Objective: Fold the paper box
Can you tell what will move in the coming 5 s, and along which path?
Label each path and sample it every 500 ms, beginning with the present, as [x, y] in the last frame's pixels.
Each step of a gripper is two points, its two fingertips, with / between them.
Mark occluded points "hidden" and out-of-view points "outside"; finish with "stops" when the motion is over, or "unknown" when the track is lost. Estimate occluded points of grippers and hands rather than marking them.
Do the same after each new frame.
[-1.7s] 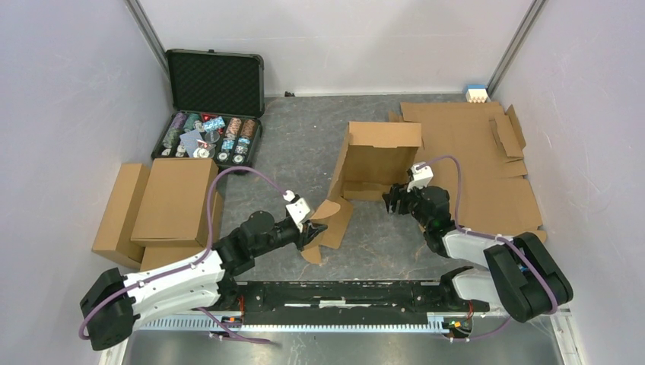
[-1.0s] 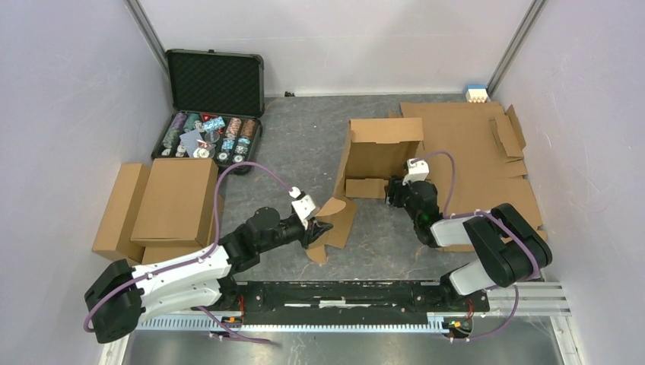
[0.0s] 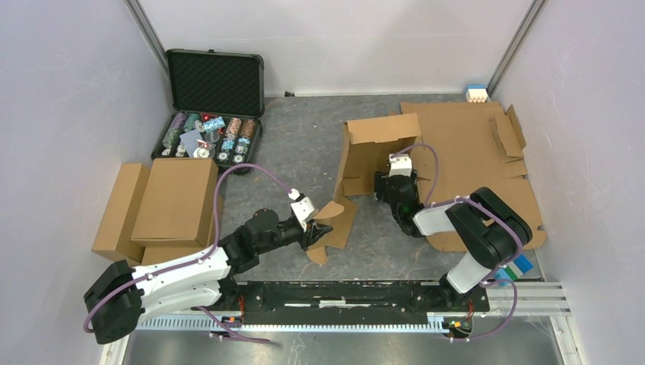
brown cardboard box: [366, 172] [365, 172] [363, 171] [361, 171] [362, 172] [364, 172] [364, 171] [363, 171] [361, 168] [361, 168] [355, 160]
robot's right gripper: [379, 183]/[401, 181] [369, 183]/[394, 178] [372, 180]/[397, 177] [374, 179]/[400, 178] [374, 184]/[400, 183] [395, 198]/[409, 198] [368, 186]/[368, 186] [360, 174]/[360, 174] [361, 177]/[361, 177] [359, 188]/[365, 185] [364, 211]/[377, 200]

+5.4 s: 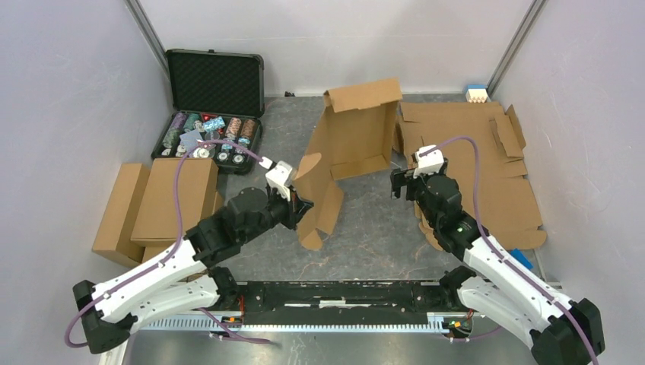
brown cardboard box: [349, 151] [331, 156] [314, 161] [314, 180] [319, 203] [316, 191] [320, 191] [332, 205] [337, 202] [335, 188] [334, 178]
robot's left gripper: [312, 202]/[312, 202] [298, 187]/[298, 187] [285, 178]/[285, 178] [308, 180]/[309, 180] [310, 192]/[314, 196] [299, 173]/[299, 173] [308, 172]/[308, 172] [319, 184]/[319, 184] [312, 169]/[312, 169] [308, 148]/[312, 152] [296, 120]/[309, 134]
robot's right gripper: [392, 174]/[422, 167] [395, 181]/[423, 176] [390, 194]/[417, 186] [387, 198]/[413, 190] [387, 201]/[413, 194] [379, 204]/[403, 194] [352, 199]/[352, 199] [348, 199]/[348, 199] [347, 221]/[347, 221] stops

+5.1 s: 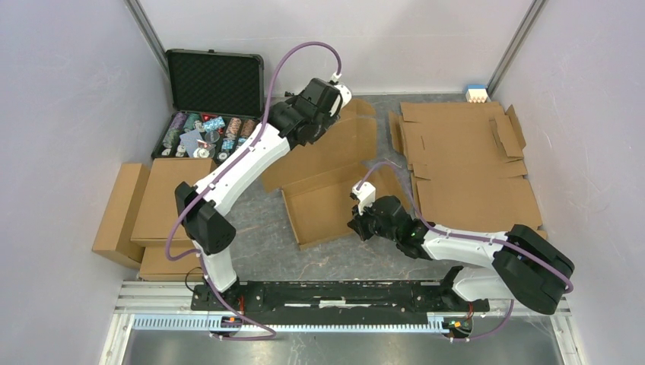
brown cardboard box: [334, 175] [335, 176] [335, 179] [333, 184] [333, 184] [339, 193] [342, 198] [337, 199] [332, 198] stops
robot's left gripper: [293, 113]/[308, 129] [293, 109]/[316, 128] [266, 122]/[298, 130] [268, 216]/[292, 213] [287, 211]/[302, 208] [292, 208]/[292, 208] [286, 204]/[289, 204] [283, 205]/[291, 205] stops
robot's right gripper: [348, 223]/[348, 223] [346, 221]/[346, 221] [348, 218]/[348, 218] [359, 209]/[374, 198] [381, 206]/[406, 196] [383, 214]/[410, 204] [391, 216]/[417, 211] [400, 221]/[402, 220] [387, 208]/[387, 208] [367, 208]/[373, 206] [362, 218]/[372, 214]

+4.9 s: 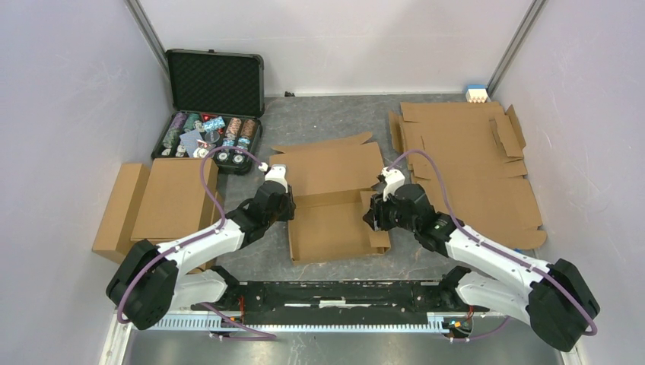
robot's right gripper: [363, 217]/[372, 213] [360, 220]/[370, 215] [366, 223]/[373, 219] [381, 220]/[381, 220] [375, 217]/[375, 217] [356, 216]/[361, 213] [364, 230]/[383, 216] [372, 230]/[382, 224] [380, 218]/[385, 215] [382, 213]/[385, 211] [384, 211]/[388, 209]

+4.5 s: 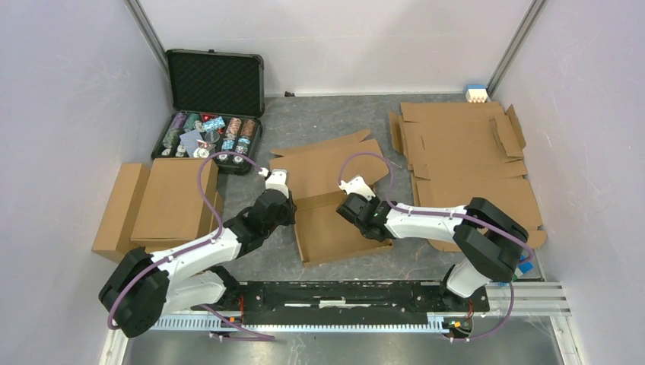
robot's left gripper: [291, 205]/[294, 206] [293, 205]/[295, 205] [294, 204]/[296, 204] [293, 203]/[295, 203] [293, 203]/[294, 203] [292, 206]/[297, 206] [279, 207]/[301, 208] [286, 212]/[306, 212] [293, 213]/[298, 213] [291, 213]/[298, 212] [286, 206]/[295, 205]
robot's right gripper: [382, 213]/[385, 211] [384, 211]/[388, 209] [385, 207]/[390, 204] [382, 209]/[398, 198] [377, 225]/[395, 212] [386, 216]/[387, 215] [385, 209]/[385, 209] [386, 203]/[386, 203] [375, 210]/[395, 202] [382, 221]/[399, 212] [392, 214]/[393, 214]

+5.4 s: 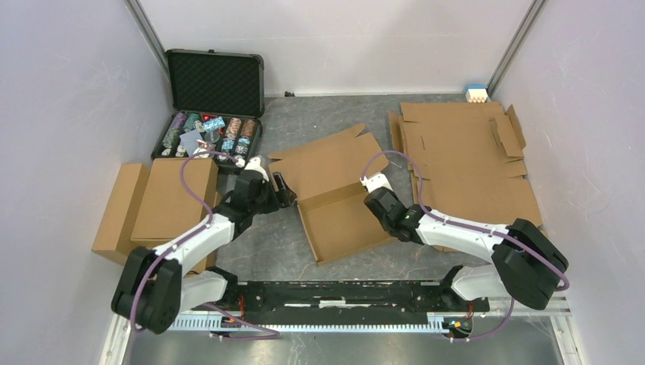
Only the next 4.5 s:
brown cardboard box: [338, 193] [338, 190] [340, 183] [348, 174] [357, 174] [355, 177] [353, 163] stops
robot's left gripper: [276, 200]/[294, 195] [281, 182]/[290, 179] [293, 169]/[293, 169] [305, 171]/[305, 171] [310, 173]/[310, 173] [307, 184]/[308, 184] [295, 192]/[320, 201] [272, 158]/[295, 159] [283, 91]/[304, 92] [285, 107]/[301, 101]
robot's right gripper: [391, 214]/[391, 213] [389, 214]/[390, 214] [391, 214]/[391, 214] [392, 213]/[392, 213] [393, 208]/[393, 208] [392, 202]/[392, 202] [389, 197]/[390, 197] stops

